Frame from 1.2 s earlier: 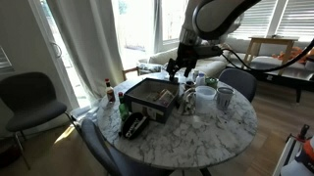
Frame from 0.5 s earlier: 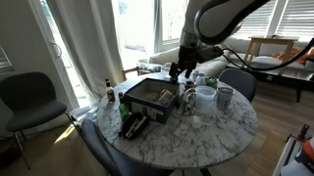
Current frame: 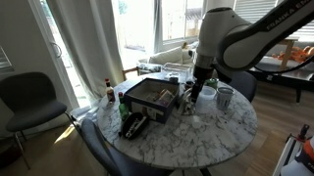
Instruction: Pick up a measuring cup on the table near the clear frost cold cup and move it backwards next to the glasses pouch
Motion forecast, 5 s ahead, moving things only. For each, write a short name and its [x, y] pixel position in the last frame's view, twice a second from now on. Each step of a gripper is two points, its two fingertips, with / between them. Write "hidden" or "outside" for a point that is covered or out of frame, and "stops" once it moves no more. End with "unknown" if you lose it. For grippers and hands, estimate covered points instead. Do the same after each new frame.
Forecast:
translucent measuring cup: [199, 122] [199, 122] [199, 122] [199, 122] [199, 122] [199, 122] [198, 121] [195, 123] [190, 127] [179, 126] [173, 124]
gripper: [198, 90]/[193, 101] [200, 97]/[198, 109] [206, 106]/[206, 118] [207, 109]/[209, 122] [208, 117]/[212, 130] [204, 120]/[207, 132] [204, 123]/[205, 127] [204, 124]/[204, 125] [197, 129]/[197, 130] [188, 131]/[188, 132] [184, 128]/[184, 129]

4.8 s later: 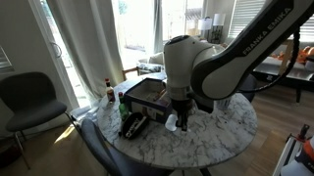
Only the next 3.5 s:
translucent measuring cup: [174, 124] [170, 124] [156, 128] [151, 131] [147, 134] stops
gripper: [184, 128]/[184, 130] [181, 128]/[180, 129] [167, 132]/[167, 133] [157, 135]/[157, 136] [157, 138]/[156, 139] [156, 136]/[154, 140] [164, 118]/[157, 129] [191, 106]/[183, 119]

